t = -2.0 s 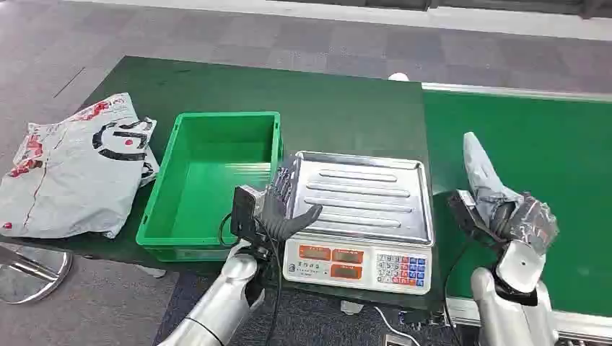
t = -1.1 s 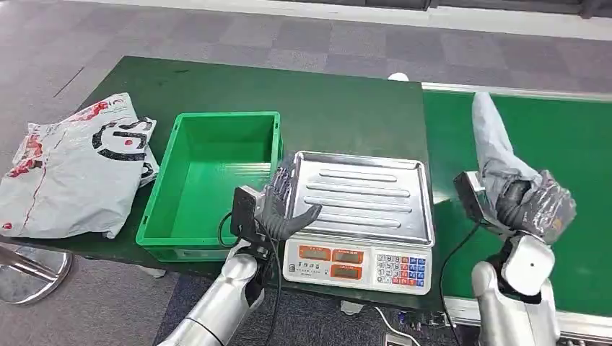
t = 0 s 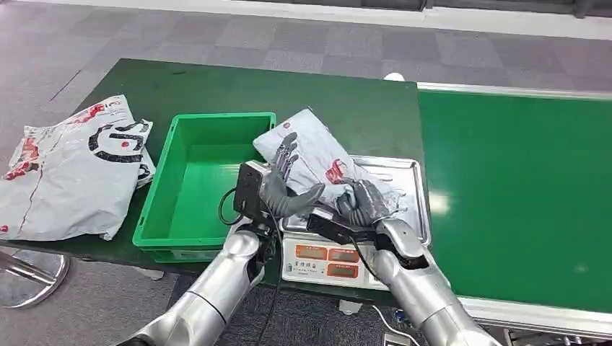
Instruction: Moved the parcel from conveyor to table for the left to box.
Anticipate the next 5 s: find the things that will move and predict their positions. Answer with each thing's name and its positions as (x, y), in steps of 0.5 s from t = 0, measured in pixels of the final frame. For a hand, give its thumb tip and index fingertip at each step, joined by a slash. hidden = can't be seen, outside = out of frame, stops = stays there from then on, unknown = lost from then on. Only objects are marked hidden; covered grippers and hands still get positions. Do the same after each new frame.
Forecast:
grey plastic parcel with red print: (323, 172) (317, 177) (318, 184) (320, 188) (320, 188) (317, 185) (314, 183) (310, 182) (308, 175) (308, 129) (271, 120)
grey plastic parcel with brown patch: hidden hidden hidden hidden hidden hidden hidden (609, 216) (607, 221) (603, 227) (601, 232)
left robot hand: (322, 187)/(295, 135) (325, 188)/(301, 132) (331, 181)/(306, 123) (342, 182)/(320, 123) (355, 199)/(343, 158) (348, 211)/(348, 177) (339, 215)/(342, 187) (335, 215)/(337, 193) (338, 206)/(340, 182) (348, 158)/(351, 131) (314, 143)/(314, 116)
right robot hand: (345, 196)/(352, 182) (334, 216)/(347, 173) (372, 200)/(404, 143) (413, 174)/(461, 115) (436, 169)/(486, 119) (435, 157)/(486, 107) (429, 152)/(480, 101) (428, 154)/(478, 103) (431, 159)/(482, 108) stops

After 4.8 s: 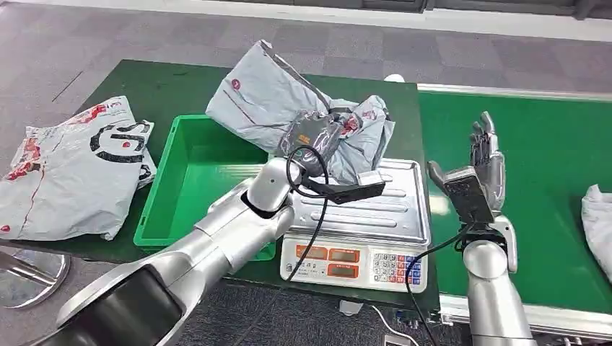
grey plastic parcel with red print: (300, 117) (212, 126) (181, 151) (166, 166) (171, 167) stops
grey plastic parcel with brown patch: (601, 230) (599, 236) (596, 240) (593, 244) (589, 247) (584, 248) (579, 248) (572, 248) (565, 248) (557, 248) (549, 248)
left robot hand: (339, 145)/(341, 117) (262, 140)/(260, 115) (228, 162)/(220, 139) (220, 163)/(201, 138) (242, 134)/(209, 108) (259, 125)/(227, 96) (290, 140)/(265, 98) (306, 151)/(283, 104) (310, 160)/(287, 112) (315, 168)/(291, 120) (313, 173)/(288, 124)
right robot hand: (432, 165)/(486, 113) (425, 161)/(474, 107) (424, 161)/(468, 109) (423, 167)/(463, 118) (421, 176)/(459, 128) (418, 175)/(456, 129) (415, 171)/(452, 128) (418, 174)/(454, 135) (423, 182)/(459, 148) (429, 190)/(465, 162) (450, 212)/(499, 176)

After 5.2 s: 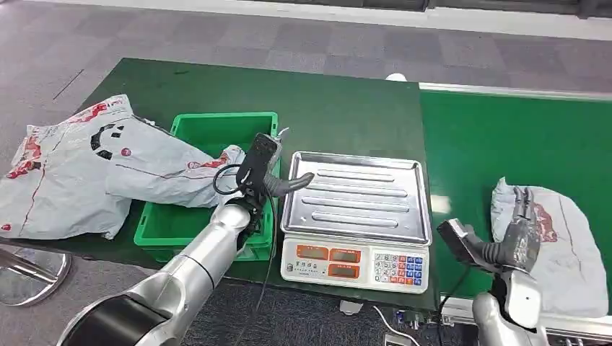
grey plastic parcel with brown patch: (546, 248) (536, 247) (529, 245) (523, 243) (509, 230) (507, 206) (509, 147) (445, 133) (325, 179) (326, 184) (327, 189)
long grey plastic parcel with red print: hidden hidden hidden hidden hidden hidden hidden (610, 200) (608, 208) (606, 215) (604, 221)
left robot hand: (312, 176)/(288, 128) (311, 177)/(287, 130) (312, 176)/(288, 129) (314, 174)/(289, 127) (314, 176)/(288, 129) (306, 175)/(280, 129) (305, 173)/(280, 126) (306, 169)/(279, 122) (308, 165)/(279, 118) (306, 157)/(274, 108) (304, 148)/(269, 98)
right robot hand: (466, 229)/(518, 188) (492, 252)/(550, 216) (506, 264)/(551, 237) (516, 274)/(543, 256) (515, 262)/(536, 248) (511, 233)/(538, 222) (521, 195)/(557, 183) (462, 183)/(494, 163) (346, 210)/(356, 181) (358, 200)/(381, 159) (370, 190)/(407, 137)

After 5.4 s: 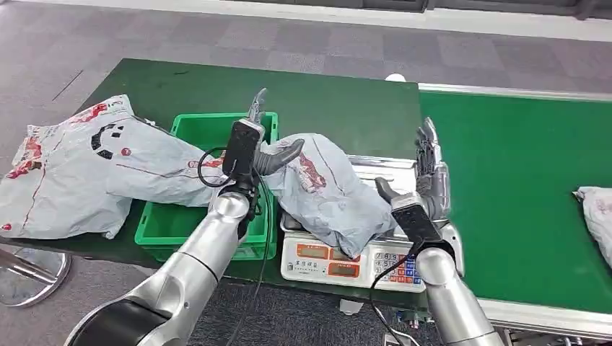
grey plastic parcel with brown patch: (328, 193) (325, 190) (321, 188) (319, 180) (318, 151) (286, 129) (220, 129) (189, 135) (203, 156) (215, 168) (215, 168)
long grey plastic parcel with red print: (602, 227) (599, 231) (596, 235) (592, 240) (588, 242) (583, 244) (576, 244) (569, 244) (562, 244) (554, 244) (547, 244)
left robot hand: (302, 141)/(265, 90) (316, 166)/(293, 124) (329, 191)/(320, 159) (339, 198)/(342, 173) (332, 146)/(335, 116) (295, 126)/(294, 94) (230, 127)/(223, 96) (196, 135)/(185, 104) (220, 123)/(194, 95) (246, 101)/(212, 70) (284, 119)/(253, 71)
right robot hand: (380, 182)/(427, 119) (394, 169)/(444, 111) (409, 156)/(460, 103) (421, 145)/(474, 96) (422, 142)/(477, 96) (421, 146)/(475, 101) (416, 145)/(469, 98) (416, 145)/(467, 98) (419, 149)/(469, 104) (421, 157)/(471, 113) (419, 169)/(462, 120)

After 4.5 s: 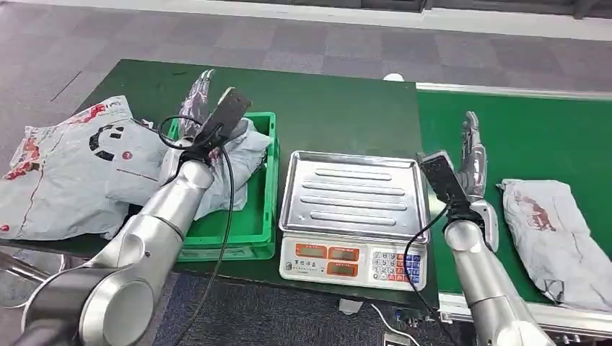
long grey plastic parcel with red print: (554, 244) (547, 244) (540, 243) (533, 243) (525, 243) (515, 242) (505, 240) (504, 234) (504, 229) (508, 202) (517, 141)
left robot hand: (246, 101)/(212, 70) (284, 119)/(253, 71) (316, 143)/(292, 96) (331, 160)/(307, 109) (328, 159)/(303, 107) (319, 162)/(292, 111) (307, 162)/(280, 112) (306, 162)/(280, 113) (309, 164)/(282, 115) (308, 164)/(282, 115) (302, 163)/(275, 112)
right robot hand: (421, 157)/(471, 113) (419, 169)/(462, 120) (408, 170)/(444, 128) (420, 164)/(463, 126) (442, 175)/(487, 136) (489, 223)/(545, 184) (514, 259)/(548, 234) (515, 258)/(541, 240) (513, 250)/(535, 235) (513, 230)/(536, 218) (516, 195)/(548, 182)

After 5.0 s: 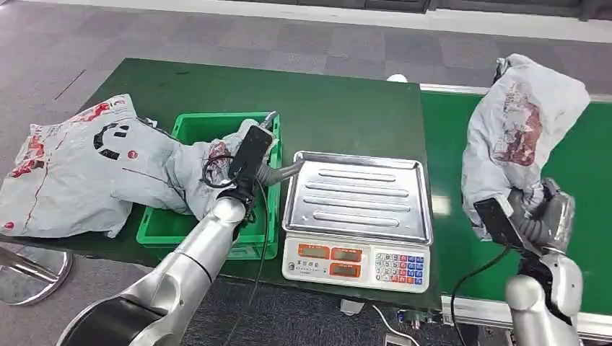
long grey plastic parcel with red print: (517, 141) (377, 171) (324, 182) (324, 182) (324, 183) (324, 182) (324, 182) (319, 184) (322, 161) (314, 107) (277, 95)
left robot hand: (302, 163)/(275, 112) (304, 163)/(277, 113) (310, 157)/(282, 105) (318, 159)/(292, 106) (331, 169)/(310, 112) (346, 193)/(336, 157) (337, 212)/(338, 189) (329, 212)/(330, 191) (336, 179)/(337, 154) (334, 133)/(336, 103) (306, 122)/(306, 93)
right robot hand: (516, 195)/(548, 182) (401, 206)/(414, 180) (356, 199)/(356, 171) (357, 177)/(379, 138) (362, 158)/(404, 109) (385, 145)/(430, 98) (409, 132)/(451, 87) (419, 131)/(459, 90) (424, 128)/(465, 87) (411, 141)/(453, 99) (406, 145)/(447, 98)

